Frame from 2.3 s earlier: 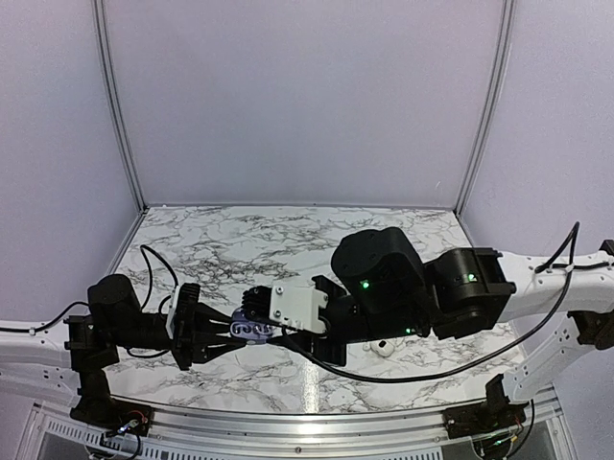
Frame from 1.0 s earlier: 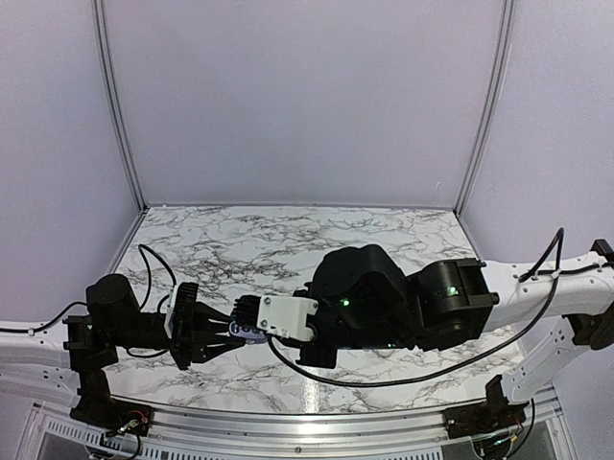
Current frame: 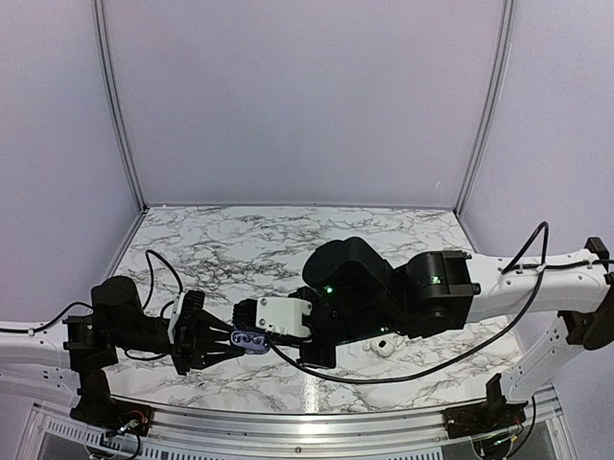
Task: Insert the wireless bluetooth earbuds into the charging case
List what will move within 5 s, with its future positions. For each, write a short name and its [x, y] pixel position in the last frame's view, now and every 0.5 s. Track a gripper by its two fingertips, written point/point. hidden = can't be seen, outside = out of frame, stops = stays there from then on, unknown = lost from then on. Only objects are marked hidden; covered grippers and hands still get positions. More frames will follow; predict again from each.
robot's right gripper: [267, 342]/[267, 341] [263, 344]/[264, 327] [258, 345]/[259, 319] [258, 351]/[258, 321] [260, 343]/[260, 329] [262, 340]/[262, 334] [263, 339]/[263, 338] [264, 346]/[264, 345] [261, 350]/[261, 348] [263, 352]/[264, 335] [262, 347]/[262, 337]

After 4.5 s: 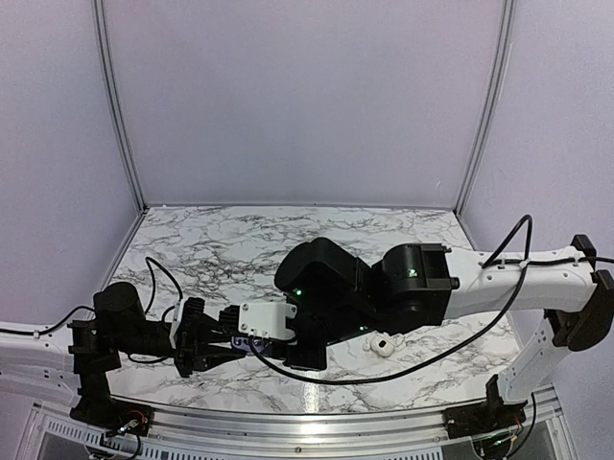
robot's right gripper: [263, 353]/[264, 335] [262, 347]/[263, 337] [257, 340]/[258, 340] [257, 340]/[257, 340] [256, 344]/[257, 341] [259, 347]/[260, 341] [263, 344]/[263, 335] [264, 341]/[265, 333] [267, 343]/[267, 340] [266, 344]/[266, 342] [265, 350]/[265, 348]

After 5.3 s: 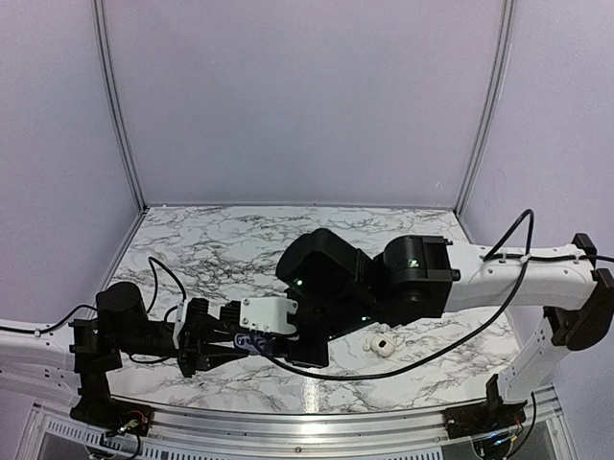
purple charging case: [253, 338] [254, 334] [255, 334] [255, 339] [246, 292] [244, 265] [249, 269] [246, 270] stops
robot's left gripper: [247, 337]/[247, 353] [247, 334]/[246, 350] [247, 332]/[247, 348] [248, 333]/[248, 348] [239, 293]/[243, 304] [232, 260]/[239, 260] [245, 272]/[252, 269] [238, 274]/[249, 268] [206, 270]/[231, 259] [187, 255]/[214, 249] [208, 264]/[235, 270]
robot's right gripper: [264, 354]/[264, 337] [263, 348]/[268, 291] [259, 359]/[260, 320] [260, 363]/[258, 333] [283, 336]/[290, 287] [299, 184]/[333, 168] [321, 129]/[348, 137] [342, 185]/[363, 189] [360, 242]/[385, 245] [375, 314]/[404, 313] [382, 338]/[405, 332]

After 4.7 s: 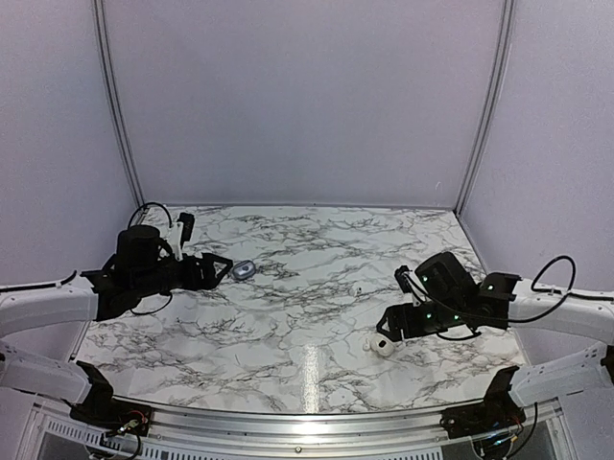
white charging case: [382, 346] [382, 346] [382, 346] [382, 345] hidden [301, 297] [285, 301] [269, 305] hidden hidden hidden
robot's left gripper: [202, 263]/[229, 264] [209, 266]/[235, 274] [215, 267]/[239, 275] [214, 266]/[238, 274] [203, 260]/[229, 262] [215, 277]/[232, 283] [240, 293]/[249, 300] [259, 295]/[265, 302] [268, 296]/[273, 301] [269, 292]/[274, 297] [271, 287]/[273, 289]
robot's right gripper: [378, 327]/[405, 323] [384, 352]/[404, 345] [378, 352]/[398, 344] [375, 348]/[391, 341] [371, 313]/[386, 304] [314, 299]/[325, 281] [277, 309]/[283, 286] [269, 315]/[275, 290] [270, 311]/[276, 286] [270, 305]/[277, 280] [267, 304]/[278, 272]

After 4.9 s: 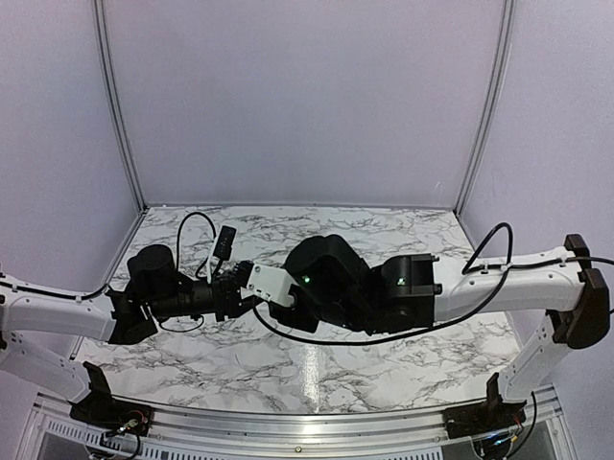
white charging case: hidden [258, 285] [255, 291] [255, 297] [256, 300] [257, 302] [256, 302] [254, 299] [252, 298] [251, 295] [250, 293]
robot's left gripper: [271, 287]/[273, 290] [256, 284]/[258, 289] [251, 290]/[251, 299] [253, 294]/[254, 304] [254, 302]/[254, 313] [254, 303]/[254, 314] [255, 302]/[254, 313] [252, 300]/[252, 312] [251, 300]/[251, 311] [250, 293]/[249, 313] [252, 298]/[251, 316]
robot's right gripper: [269, 300]/[278, 274] [271, 299]/[289, 247] [260, 298]/[276, 256] [260, 294]/[274, 259] [280, 253]/[295, 227] [257, 295]/[262, 273] [256, 289]/[258, 281] [256, 288]/[258, 280] [256, 288]/[257, 284] [256, 285]/[257, 280] [254, 281]/[255, 276]

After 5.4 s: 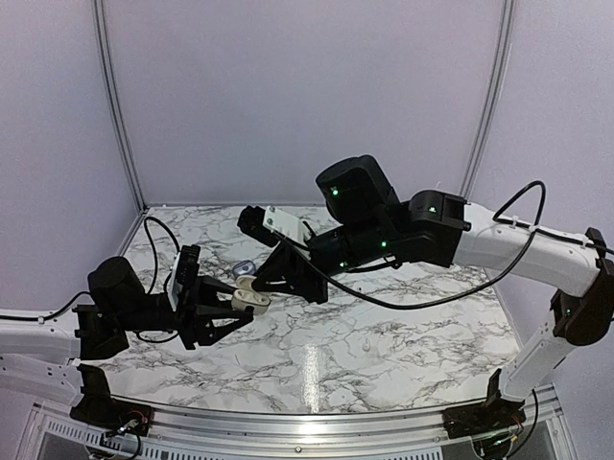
robot's right gripper: [254, 286]/[255, 281] [255, 288]/[255, 283] [288, 263]/[297, 240] [348, 327]/[363, 317] [365, 310]/[381, 305] [357, 335]/[371, 329] [365, 345]/[379, 340] [372, 345]/[382, 340] [370, 338]/[381, 333] [367, 343]/[376, 340] [368, 345]/[375, 342]

